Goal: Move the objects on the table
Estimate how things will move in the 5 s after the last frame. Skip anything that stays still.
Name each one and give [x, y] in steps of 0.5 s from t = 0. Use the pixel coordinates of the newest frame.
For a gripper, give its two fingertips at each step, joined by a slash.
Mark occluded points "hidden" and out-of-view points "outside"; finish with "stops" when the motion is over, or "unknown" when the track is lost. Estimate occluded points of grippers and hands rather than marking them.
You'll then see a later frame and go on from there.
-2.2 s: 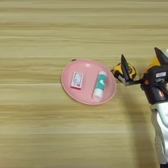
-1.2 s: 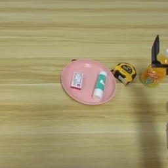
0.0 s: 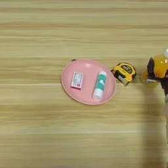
orange juice bottle: [157, 69] [160, 68] [162, 68] [159, 50] [125, 32] [80, 49] [57, 75] [53, 93] [52, 102] [54, 105] [55, 106]
black robot gripper: [151, 57]/[167, 59] [153, 57]/[167, 58] [155, 57]/[167, 57] [153, 39]/[167, 37] [115, 25]/[132, 16] [68, 47]/[81, 31] [46, 77]/[53, 57] [44, 98]/[48, 75] [44, 108]/[47, 84] [47, 113]/[47, 89] [49, 115]/[48, 86]

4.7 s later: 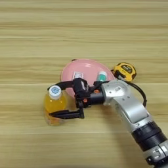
black robot gripper: [49, 114]/[48, 90] [49, 115]/[48, 83] [64, 90]/[66, 60] [79, 65]/[85, 36] [109, 58]/[118, 35] [124, 72]/[136, 52] [118, 73]/[136, 59] [115, 72]/[134, 61] [117, 79]/[134, 68] [116, 80]/[132, 69] [115, 76]/[131, 66]

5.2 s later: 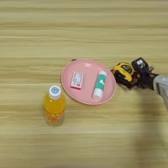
yellow and black tape measure: [125, 73] [126, 72] [127, 72] [127, 61] [119, 48] [104, 58] [101, 71] [98, 83] [95, 95] [92, 105] [94, 113]
black robot gripper: [114, 75]/[130, 65] [115, 74]/[130, 64] [116, 72]/[130, 64] [116, 61]/[130, 52] [108, 51]/[121, 38] [93, 66]/[102, 45] [91, 81]/[97, 58] [90, 95]/[93, 71] [87, 108]/[88, 82] [85, 118]/[84, 92] [87, 128]/[85, 100]

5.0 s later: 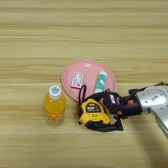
yellow and black tape measure: [94, 113] [95, 121] [96, 126] stops
black robot gripper: [87, 128]/[85, 100] [90, 136]/[85, 109] [92, 141]/[83, 114] [93, 141]/[83, 113] [91, 137]/[83, 108] [89, 115]/[83, 85] [86, 86]/[90, 62] [89, 89]/[93, 66] [92, 93]/[97, 70] [98, 97]/[102, 74] [103, 94]/[107, 72]

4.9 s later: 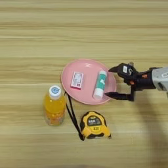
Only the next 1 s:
pink plate: [89, 82] [92, 84] [92, 84]
green and white glue stick: [100, 85] [92, 82] [89, 81]
black robot gripper: [104, 94]/[108, 71] [97, 96]/[102, 75] [91, 88]/[98, 67]

